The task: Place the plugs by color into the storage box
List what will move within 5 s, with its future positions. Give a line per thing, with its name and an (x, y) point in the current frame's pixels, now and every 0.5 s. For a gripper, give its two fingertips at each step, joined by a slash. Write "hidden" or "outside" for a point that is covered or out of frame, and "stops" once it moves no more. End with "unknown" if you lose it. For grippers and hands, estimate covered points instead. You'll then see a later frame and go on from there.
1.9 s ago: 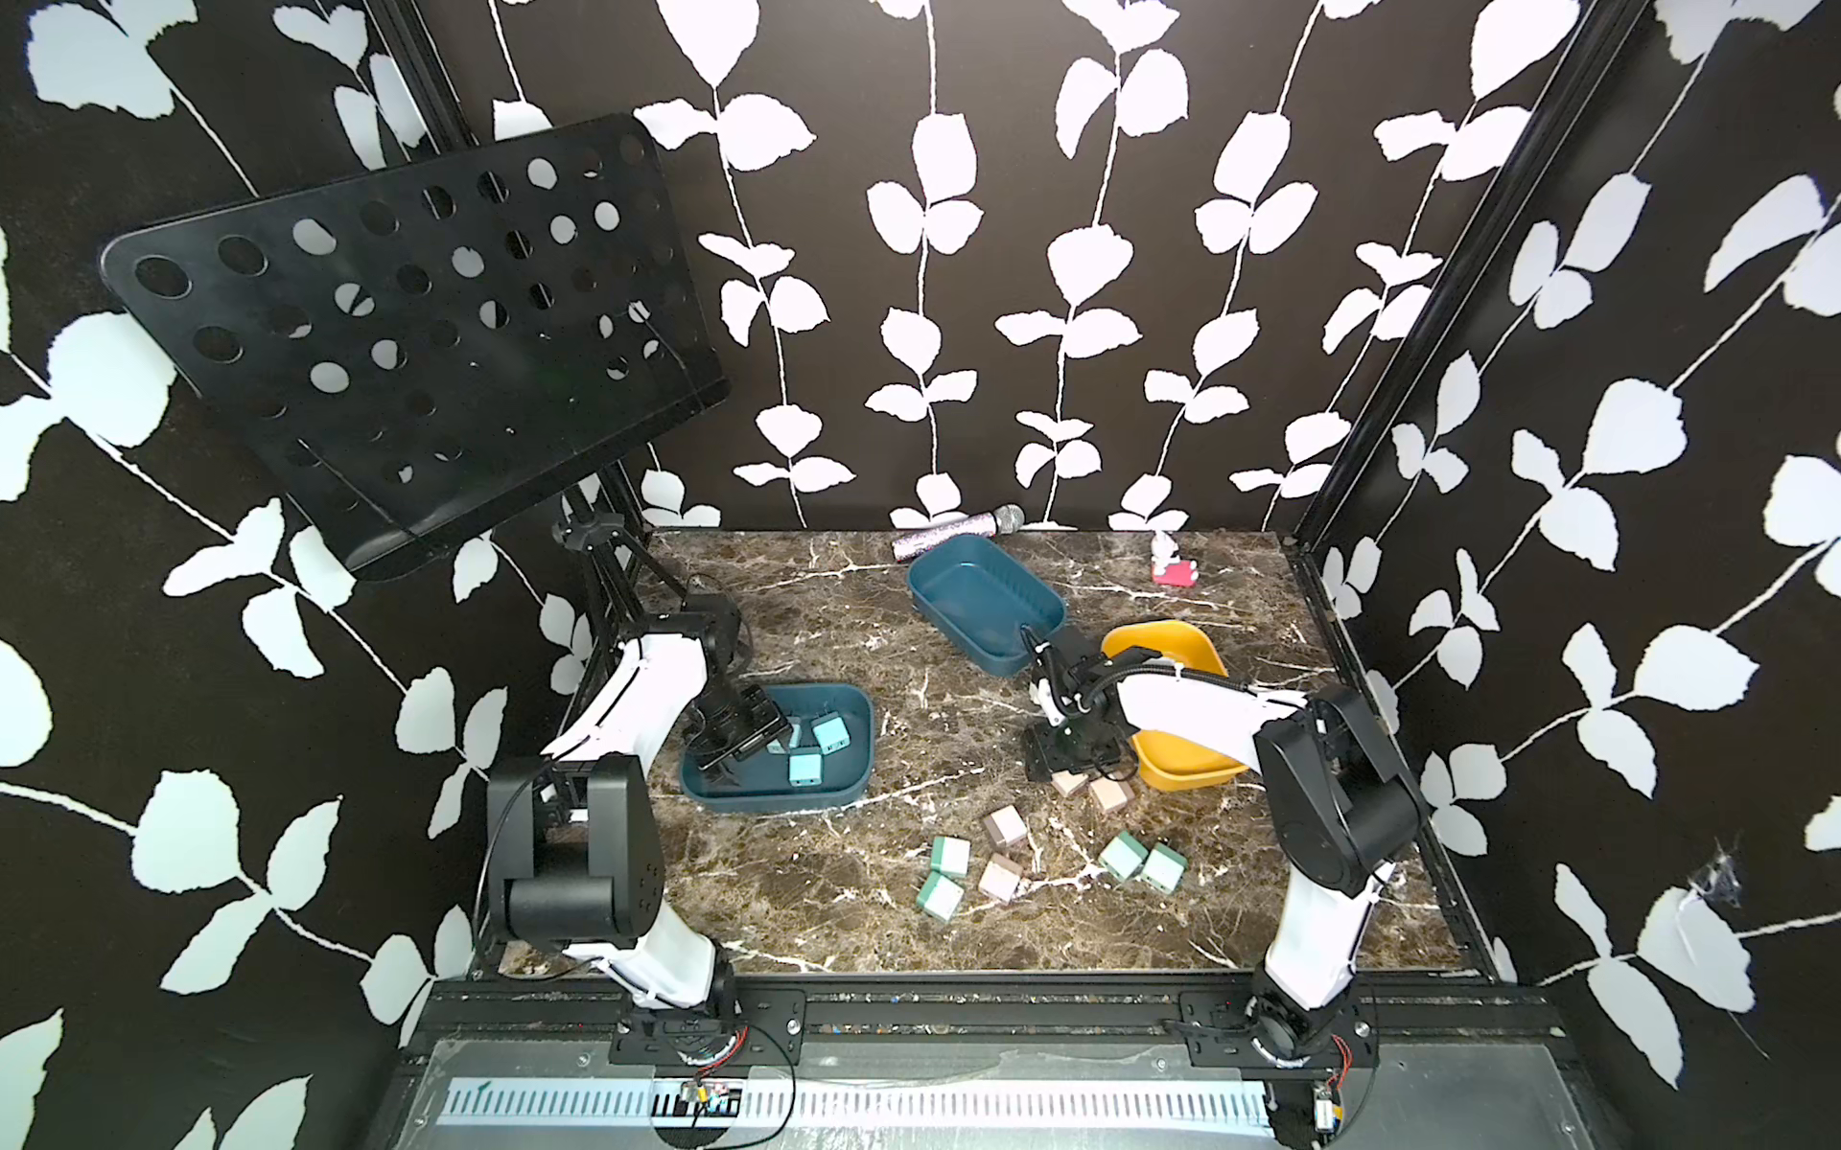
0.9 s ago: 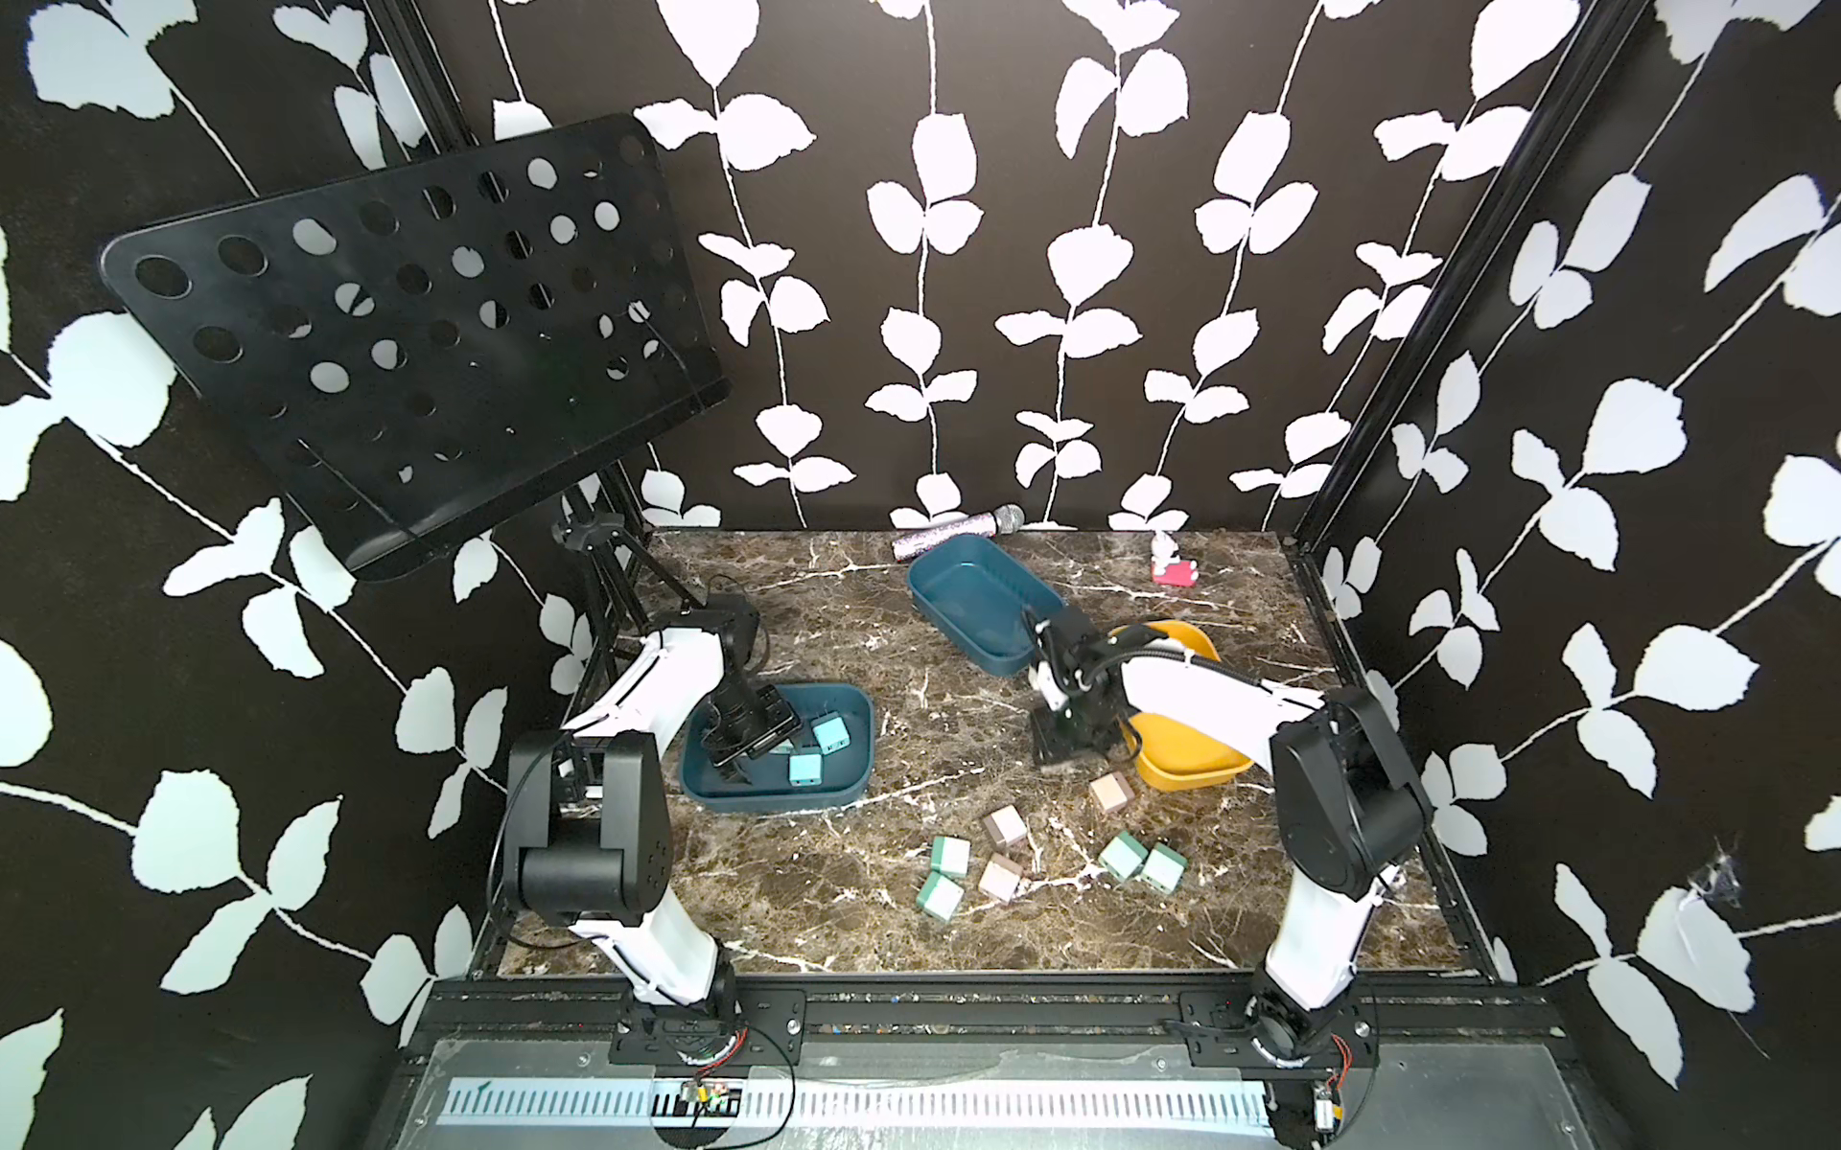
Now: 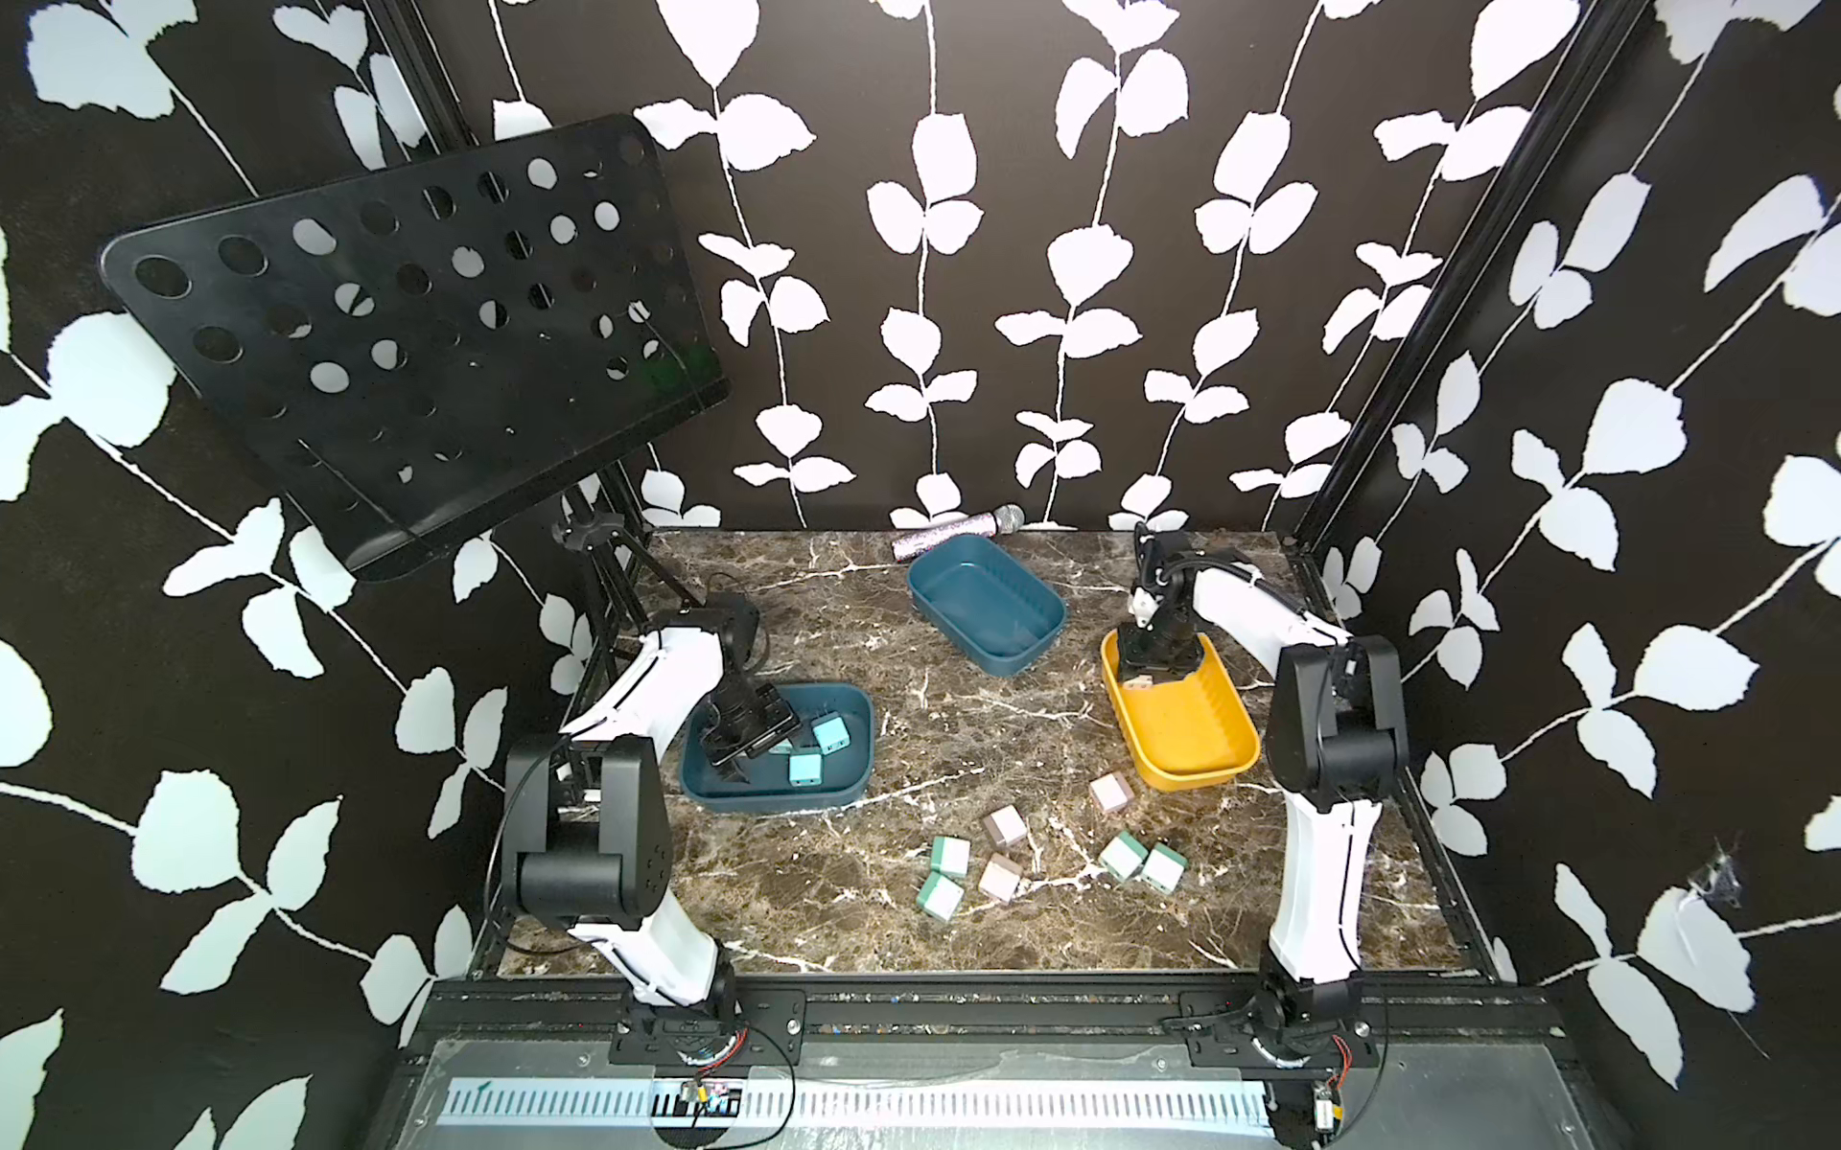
pink plug: (1110, 793) (1110, 793) (1110, 793) (1110, 793) (1110, 793) hidden (1062, 733) hidden hidden (1059, 733) (1064, 736)
robot's right gripper: (1118, 678)/(1141, 679) (1108, 683)/(1150, 686) (1082, 621)/(1135, 622) (1035, 737)/(1088, 734) (1052, 737)/(1108, 737) (1066, 809)/(1127, 815) (1043, 792)/(1103, 793) (1024, 752)/(1080, 737) (1018, 729)/(1078, 741) (1043, 728)/(1084, 752) (1050, 731)/(1073, 742)

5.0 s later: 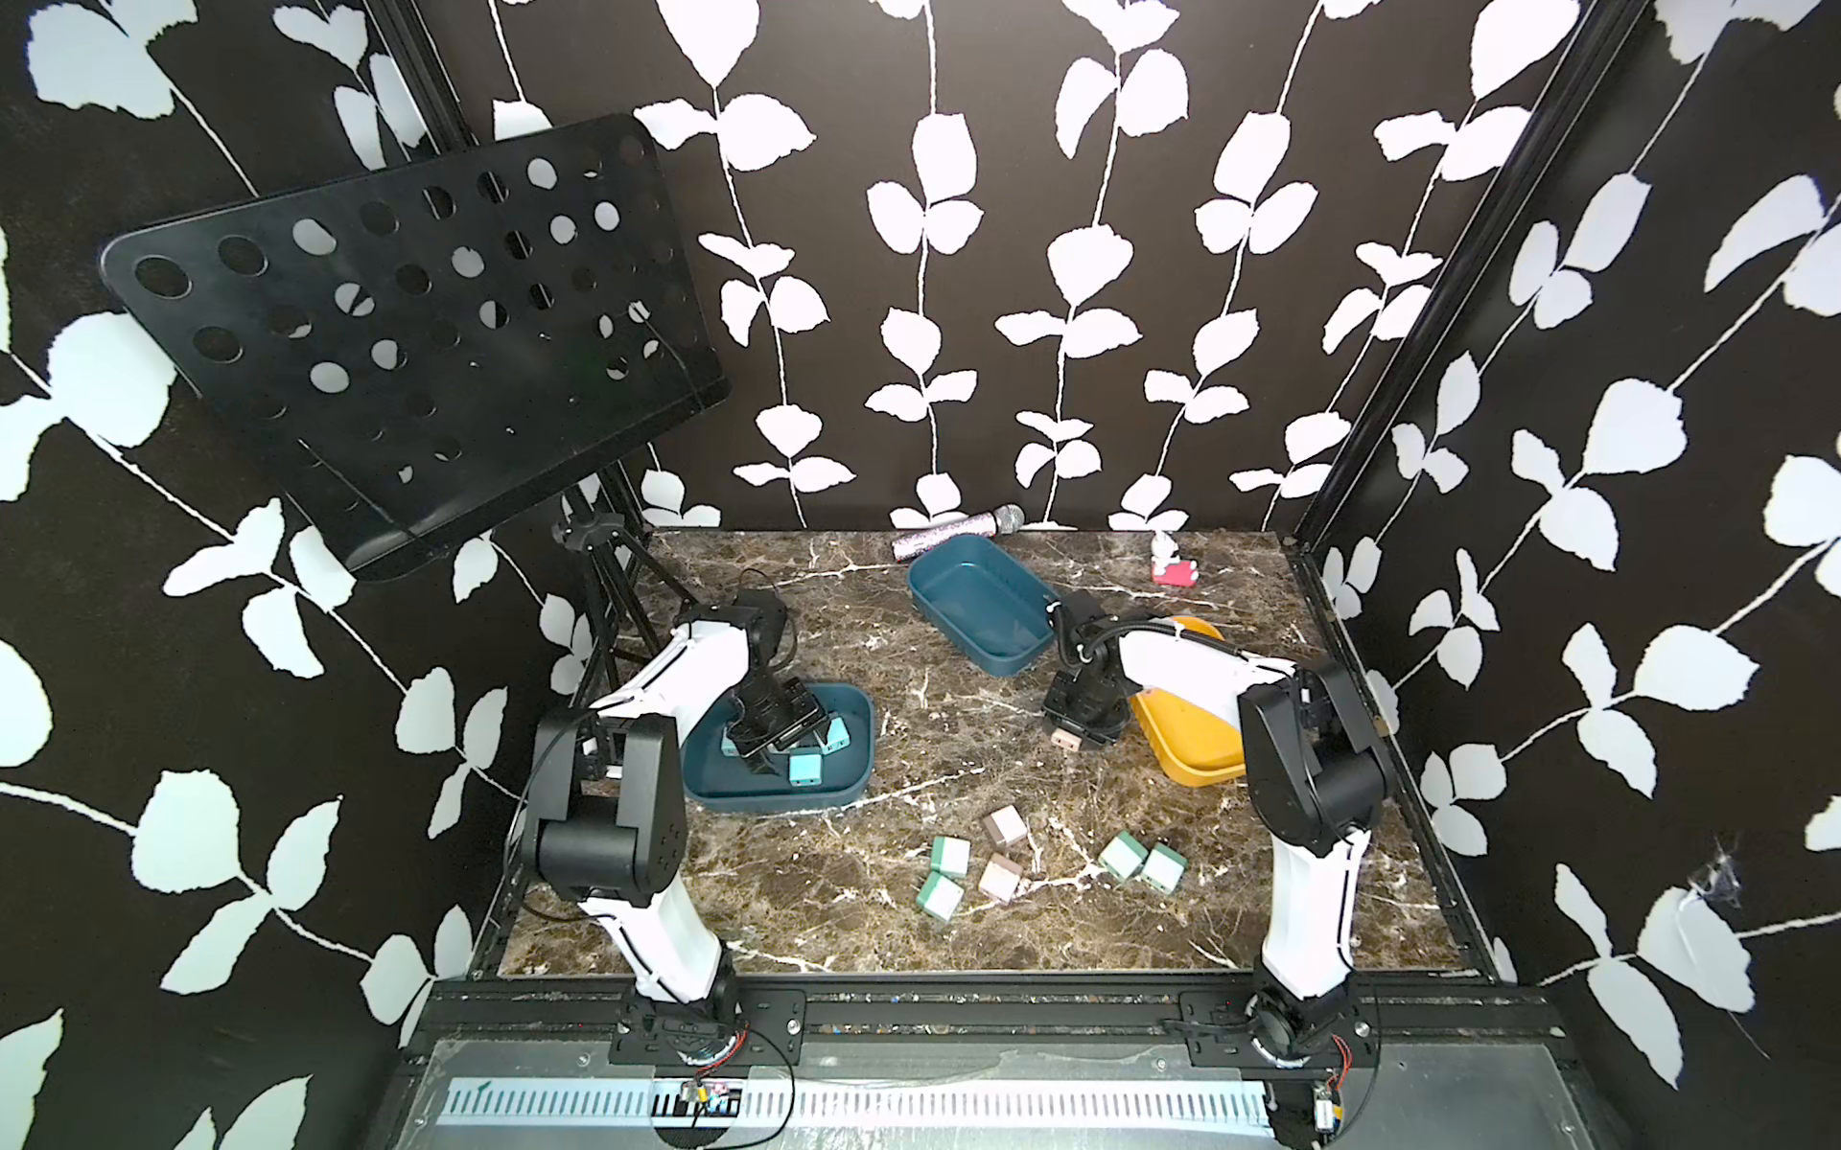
pink plug: (1064, 736) (1139, 677) (1183, 708) (1168, 729) hidden hidden hidden hidden hidden hidden (1165, 727)
pink plug: (1004, 825) (1004, 825) (1004, 825) (1004, 825) (1004, 825) (1006, 828) (1009, 833) (1019, 843) (1024, 848) hidden (1038, 774)
robot's right gripper: (1050, 731)/(1073, 742) (1177, 630)/(1201, 640) (1160, 727)/(1184, 734) (1145, 729)/(1192, 740) (1014, 724)/(1066, 719) (980, 790)/(1029, 777) (979, 828)/(1026, 812) (1001, 836)/(1052, 818) (1044, 887)/(1095, 863) (996, 829)/(1048, 806) (1010, 757)/(1064, 750)

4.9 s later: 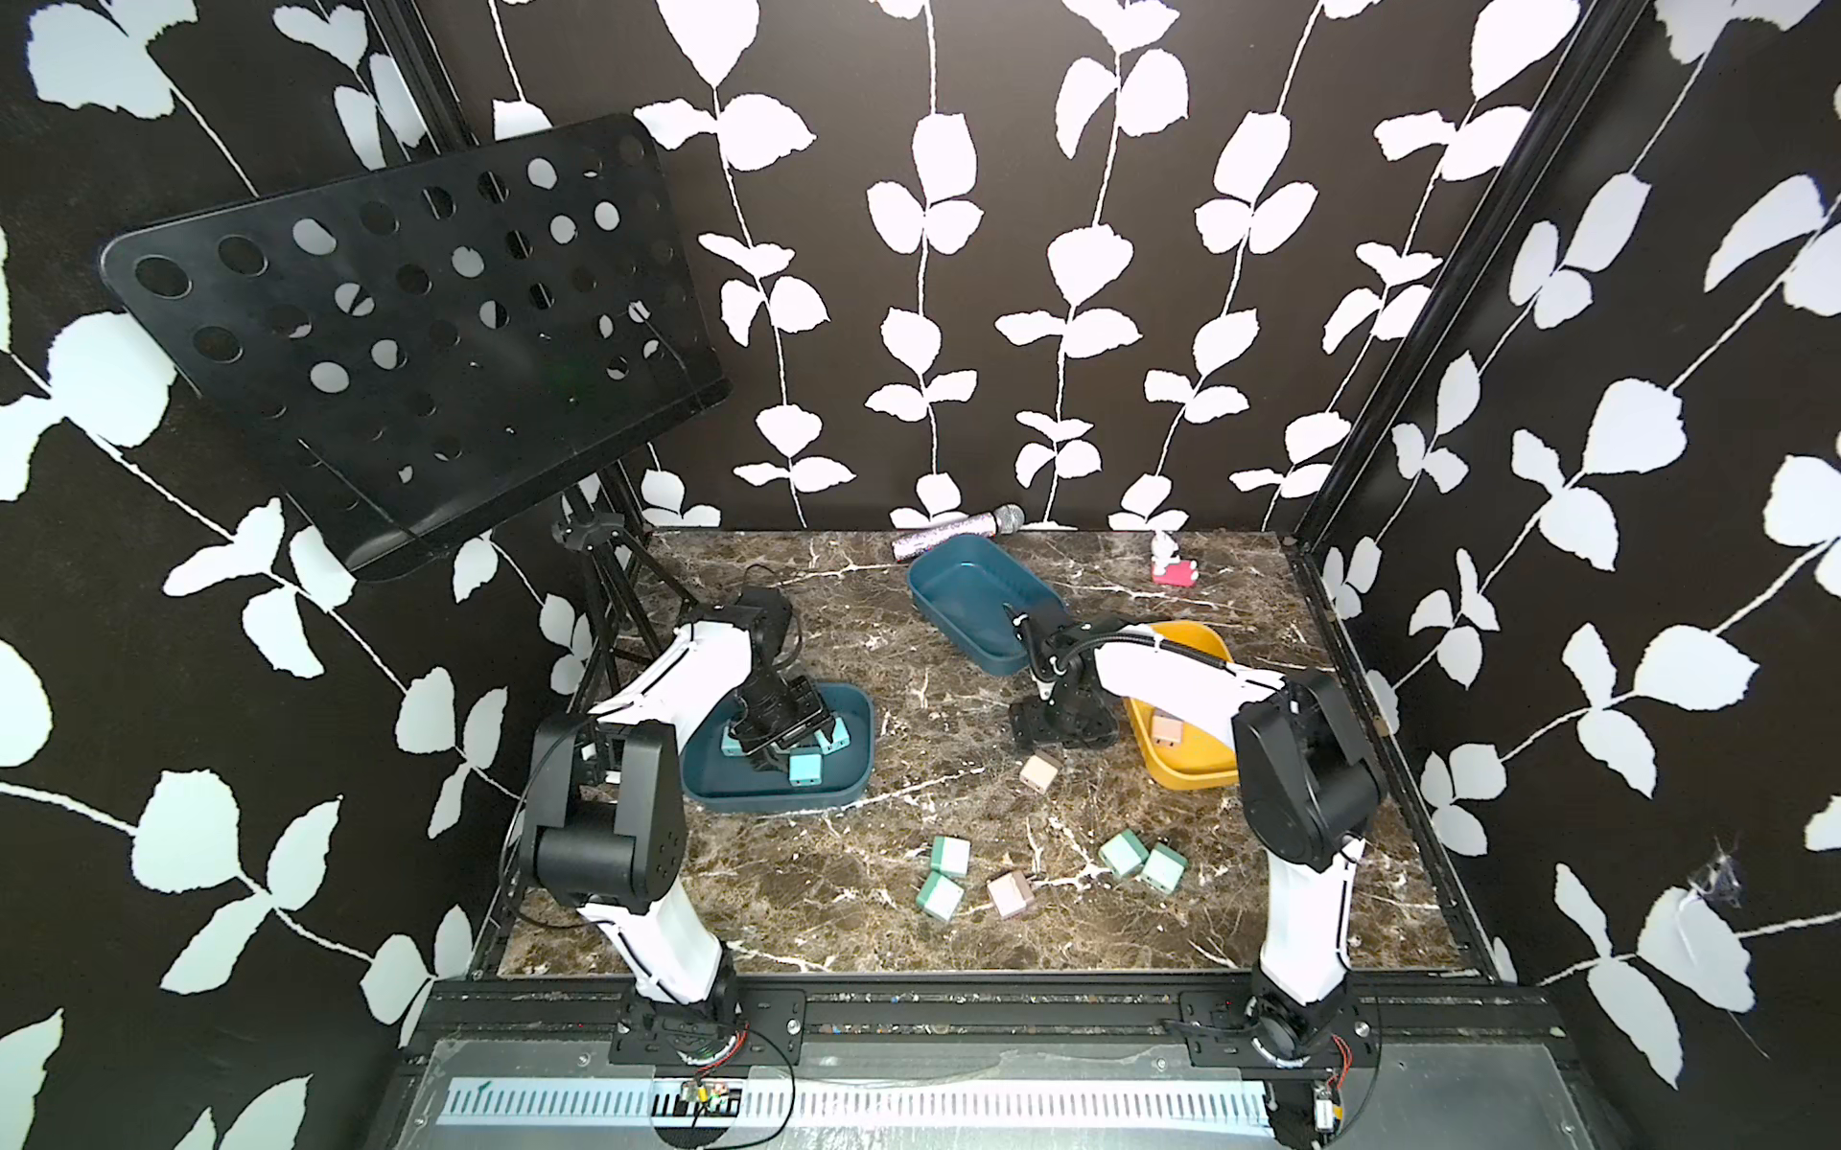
pink plug: (1039, 773) (1036, 776) (1036, 773) (1047, 757) (1102, 678) (1193, 667) (1188, 681) stops
robot's right gripper: (1017, 753)/(1071, 746) (1006, 785)/(1064, 794) (1008, 758)/(1054, 780) (1024, 769)/(1048, 781) (1110, 642)/(1135, 653) (1172, 671)/(1198, 678) (1162, 681)/(1200, 689) (1123, 640)/(1175, 652) (1025, 862)/(1079, 840) (1038, 931)/(1089, 899) (1028, 808)/(1085, 785)

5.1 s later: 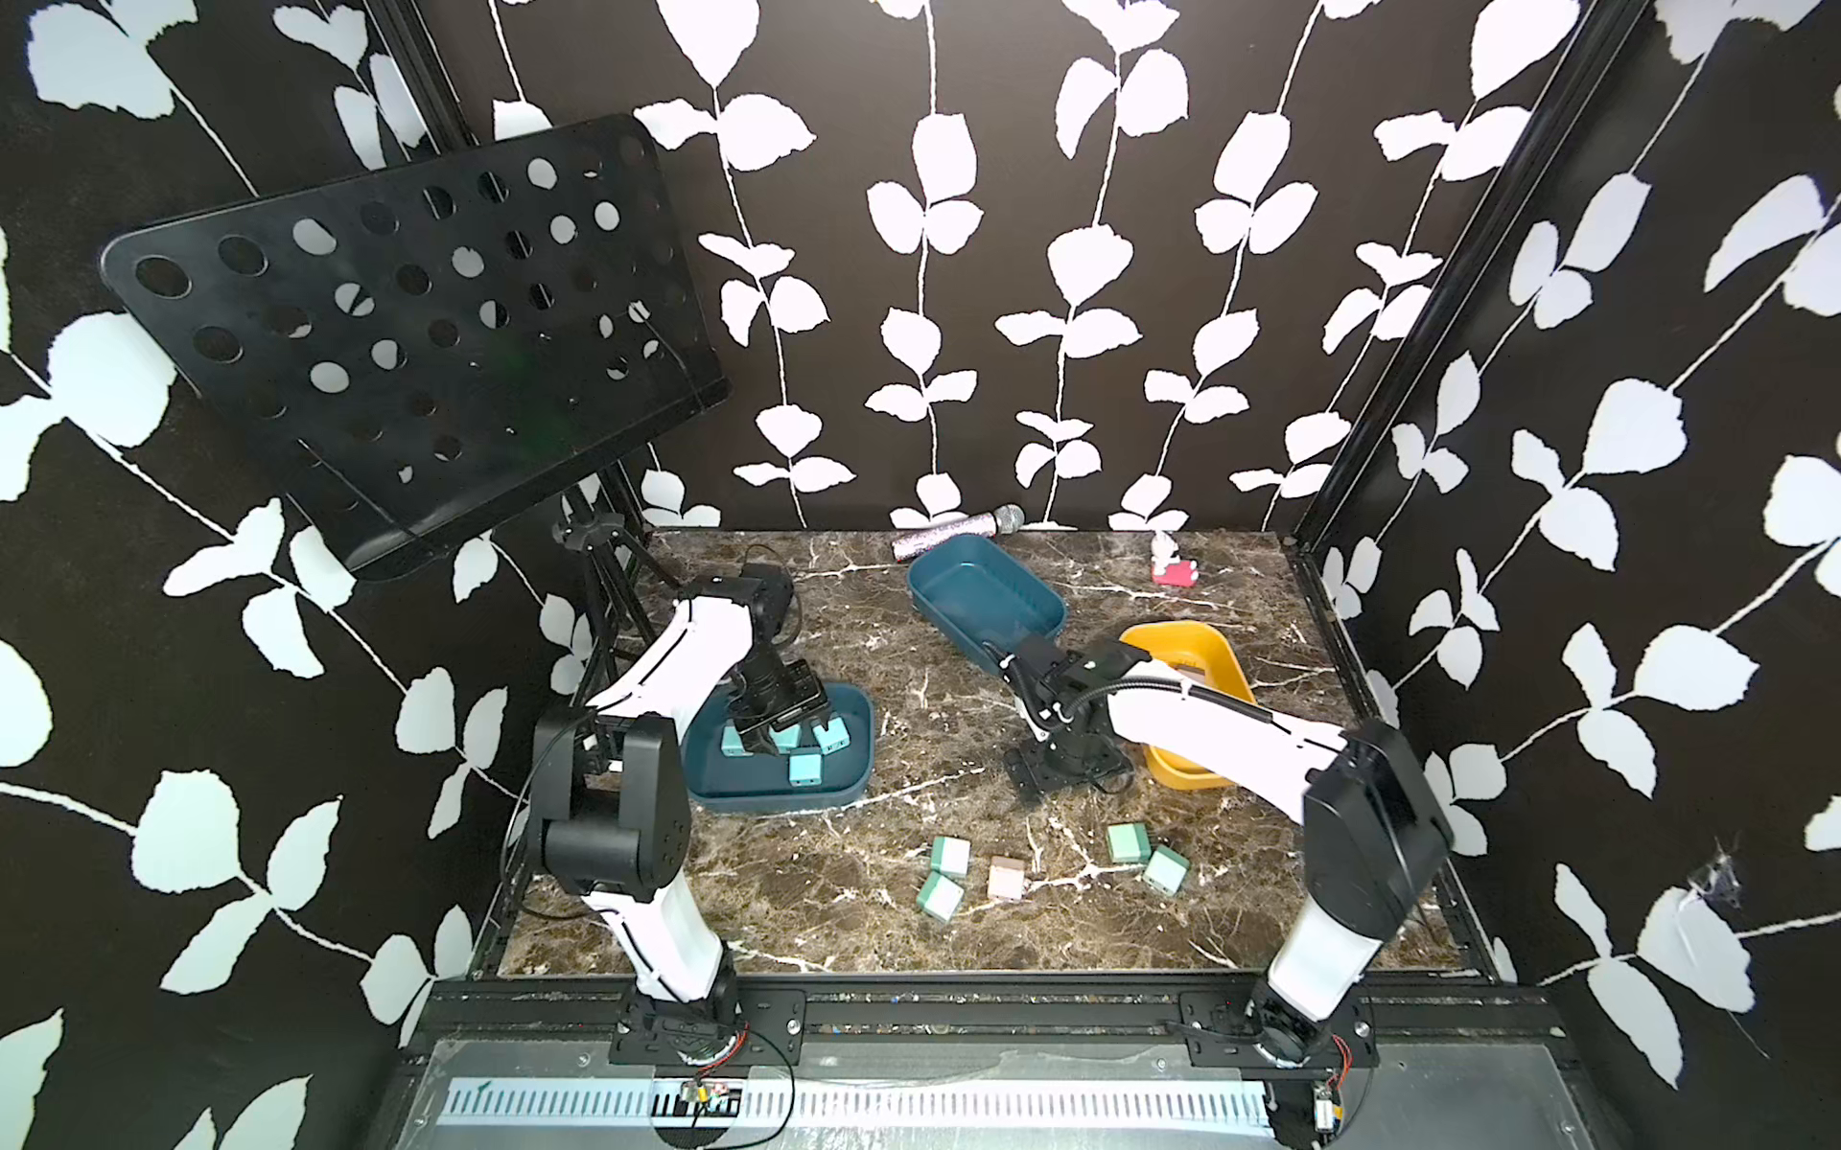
pink plug: (1007, 880) (1007, 880) hidden (1033, 862) (1041, 860) (1047, 862) (1050, 811) (1188, 713) (1210, 735) stops
robot's right gripper: (1020, 800)/(1077, 778) (985, 873)/(1044, 848) (1011, 898)/(1069, 870) (1006, 874)/(1059, 840) (1010, 861)/(1058, 832) (1018, 857)/(1044, 845) (1027, 801)/(1051, 794) (1176, 676)/(1201, 679) (1186, 732)/(1211, 736) (1178, 717)/(1227, 727) (1044, 604)/(1087, 632)

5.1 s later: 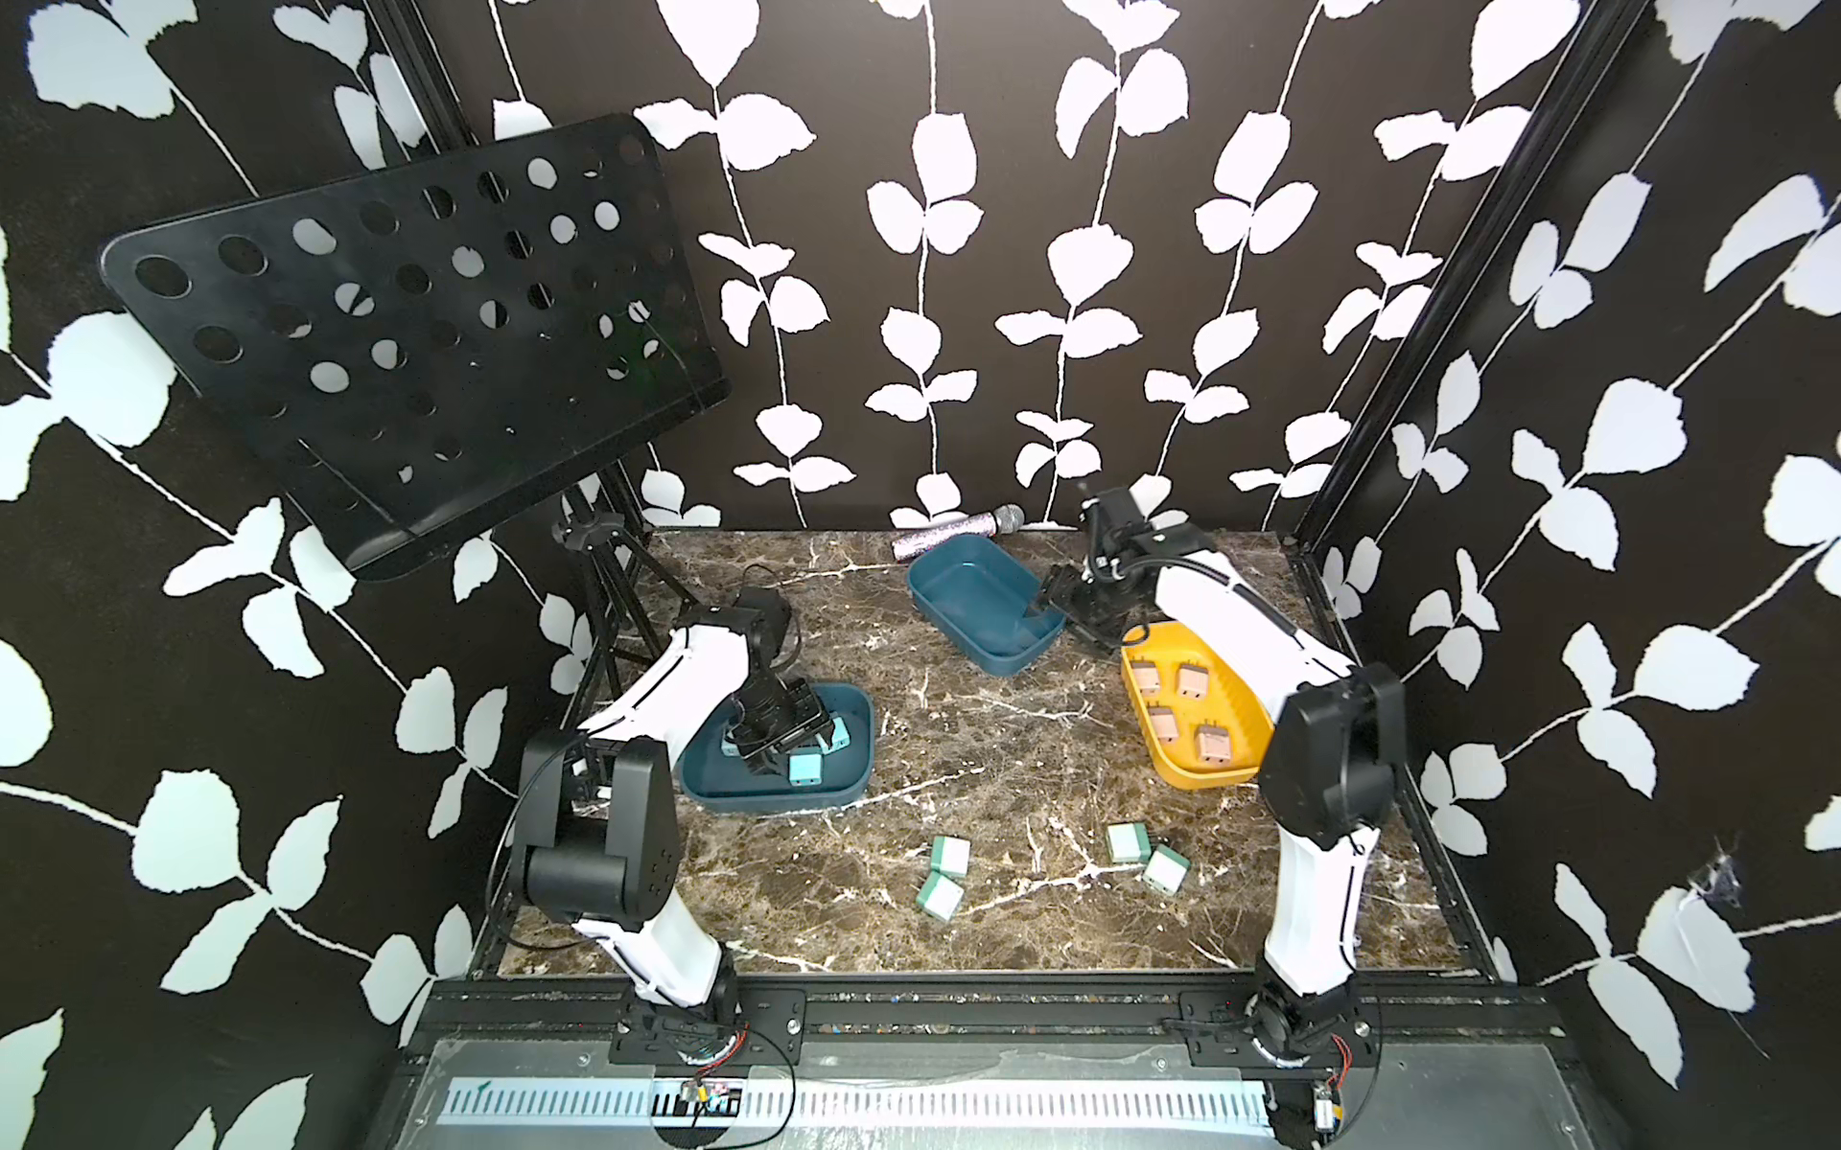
teal storage box: (987, 604) (987, 604) (989, 611) (991, 657) (993, 701) stops
robot's left gripper: (787, 771)/(829, 745) (788, 770)/(831, 744) (790, 771)/(832, 745) (794, 768)/(835, 742) (799, 755)/(840, 729) (804, 730)/(849, 709) (824, 736)/(870, 719) stops
robot's right gripper: (1027, 613)/(1067, 643) (1025, 611)/(1055, 644) (1024, 658)/(1052, 679) (1000, 719)/(1033, 744) (977, 733)/(1023, 764) (1014, 752)/(1070, 763) (1101, 871)/(1163, 878) (1083, 860)/(1141, 872) (1078, 833)/(1132, 849) (1052, 794)/(1103, 808) (1065, 824)/(1117, 827)

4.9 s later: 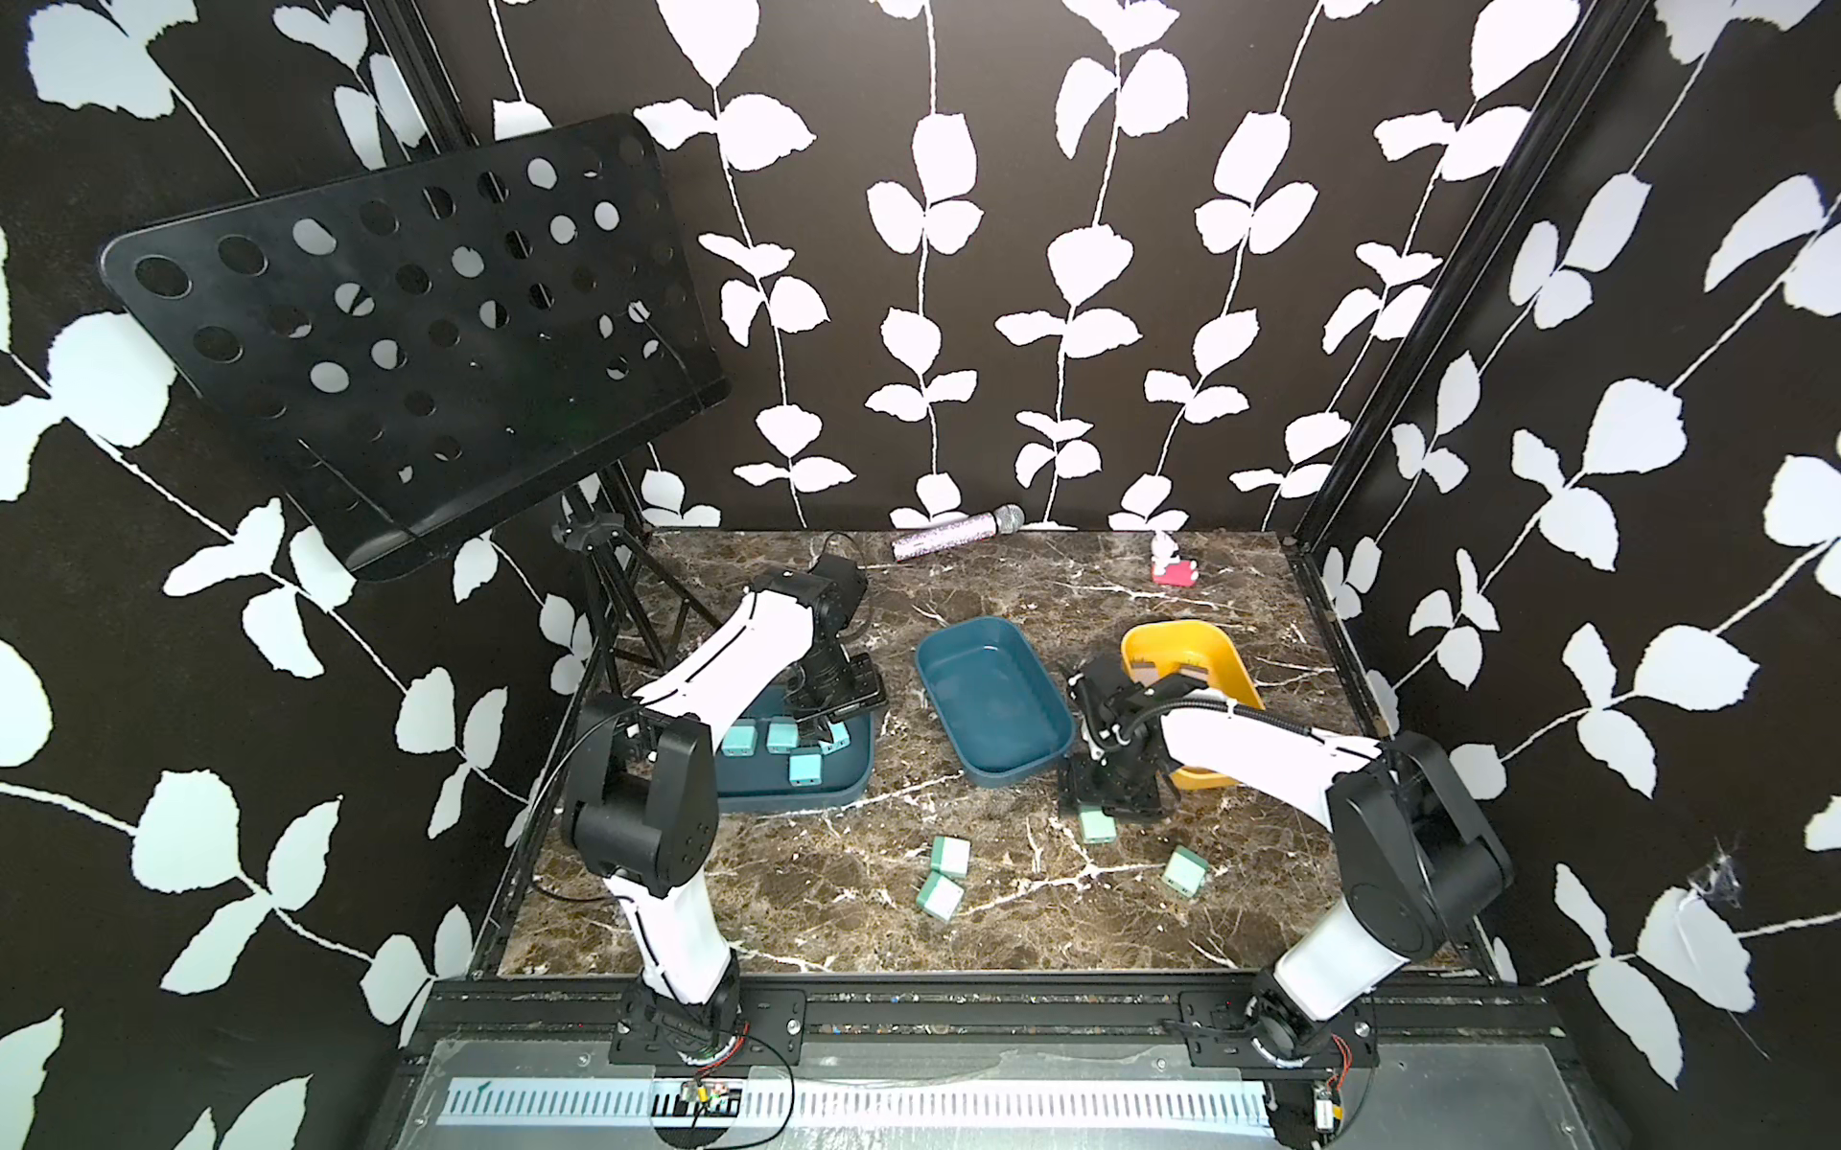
green plug: (1096, 822) (1102, 822) (1110, 825) (1062, 731) (1002, 691) (984, 696) stops
robot's right gripper: (1059, 813)/(1111, 817) (1084, 831)/(1128, 833) (1090, 827)/(1117, 827) (1041, 699)/(1068, 698) (972, 695)/(996, 693) (958, 704)/(1001, 699) (1076, 681)/(1137, 692) (1153, 869)/(1216, 898) (1162, 885)/(1196, 903) (1124, 755)/(1151, 763) (1008, 696)/(1032, 695)

